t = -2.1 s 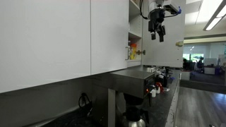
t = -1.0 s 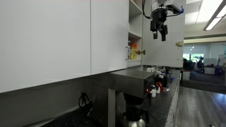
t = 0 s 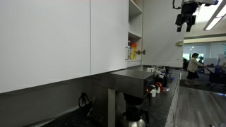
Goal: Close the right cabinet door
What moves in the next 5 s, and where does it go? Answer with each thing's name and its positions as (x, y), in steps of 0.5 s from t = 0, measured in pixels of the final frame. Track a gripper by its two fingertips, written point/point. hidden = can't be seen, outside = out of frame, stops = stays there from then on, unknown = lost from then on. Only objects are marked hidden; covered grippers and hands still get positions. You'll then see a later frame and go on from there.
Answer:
gripper: (187, 32)/(179, 32) (187, 31)/(179, 31) (190, 29)/(182, 29) (200, 23)/(191, 23) (203, 22)/(194, 22) (203, 25)/(194, 25) (203, 25)/(194, 24) (204, 25)/(196, 24) (200, 27)/(193, 25) (198, 30)/(191, 28) (194, 33)/(188, 31)

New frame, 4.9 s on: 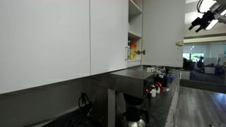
white cabinet door with lock: (163, 33) (163, 33) (163, 33) (163, 33) (163, 33) (163, 33) (162, 33) (161, 33) (158, 33) (153, 33) (147, 34)
gripper: (196, 32)/(189, 30) (191, 34)/(185, 32) (188, 35)/(183, 33) (183, 36)/(180, 34) (180, 36)/(177, 33) (179, 33)/(178, 30) (177, 33)/(177, 30) (176, 33)/(177, 30) (169, 34)/(171, 30) (162, 35)/(165, 31) (153, 32)/(157, 29)

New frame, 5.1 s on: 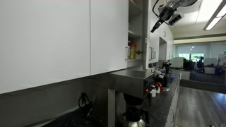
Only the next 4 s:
white cabinet door with lock: (146, 34) (142, 33) (140, 33) (139, 33) (137, 33) stops
gripper: (151, 32)/(156, 28) (145, 30)/(151, 26) (154, 33)/(158, 30) (166, 36)/(168, 36) (170, 42)/(168, 43) (169, 43)/(161, 44) (167, 43)/(157, 43) (171, 39)/(162, 38) (178, 35)/(170, 33)

